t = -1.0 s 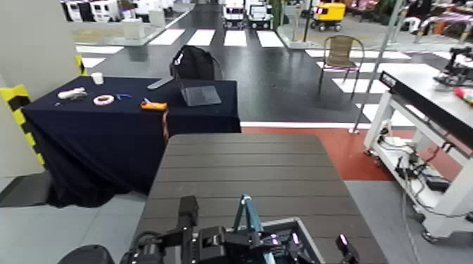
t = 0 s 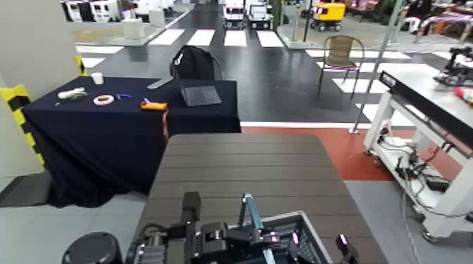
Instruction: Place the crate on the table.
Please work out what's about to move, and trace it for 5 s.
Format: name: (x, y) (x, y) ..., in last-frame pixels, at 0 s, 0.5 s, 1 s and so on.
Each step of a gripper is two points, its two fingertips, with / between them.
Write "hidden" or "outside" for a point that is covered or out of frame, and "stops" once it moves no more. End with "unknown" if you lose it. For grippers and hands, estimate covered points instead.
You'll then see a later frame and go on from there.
blue crate with handle: (262, 254) (264, 246) (268, 235) (267, 224) (266, 215) (265, 215) (265, 224) (264, 230) (263, 228) stops
robot's left gripper: (277, 238)/(277, 237) (280, 226)/(280, 226) (284, 211)/(284, 210) (284, 198)/(284, 198) (282, 188)/(282, 188) (281, 186)/(281, 185) (281, 190)/(281, 190) (279, 193)/(280, 191) (271, 190)/(273, 183) (254, 193)/(264, 178) (236, 184)/(252, 172)
robot's right gripper: (294, 241)/(340, 241) (294, 240)/(341, 240) (293, 240)/(340, 240) (292, 239)/(339, 240) (290, 238)/(336, 238) (289, 237)/(335, 237) (288, 237)/(334, 236) (287, 236)/(333, 235) (285, 234)/(331, 234) (288, 235)/(334, 235) (291, 236)/(337, 236)

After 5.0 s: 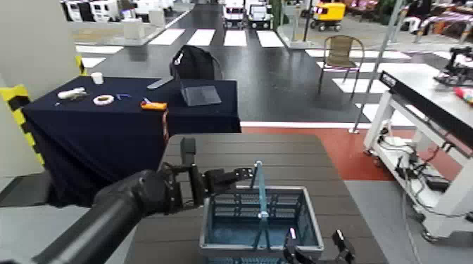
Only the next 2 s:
robot's left gripper: (236, 184)/(252, 172) (203, 169)/(228, 162) (169, 177)/(202, 174) (151, 197)/(189, 196) (133, 217)/(178, 217)
robot's right gripper: (291, 236)/(337, 236) (294, 237)/(340, 237) (298, 237)/(344, 237) (301, 237)/(348, 238) (303, 238)/(350, 239)

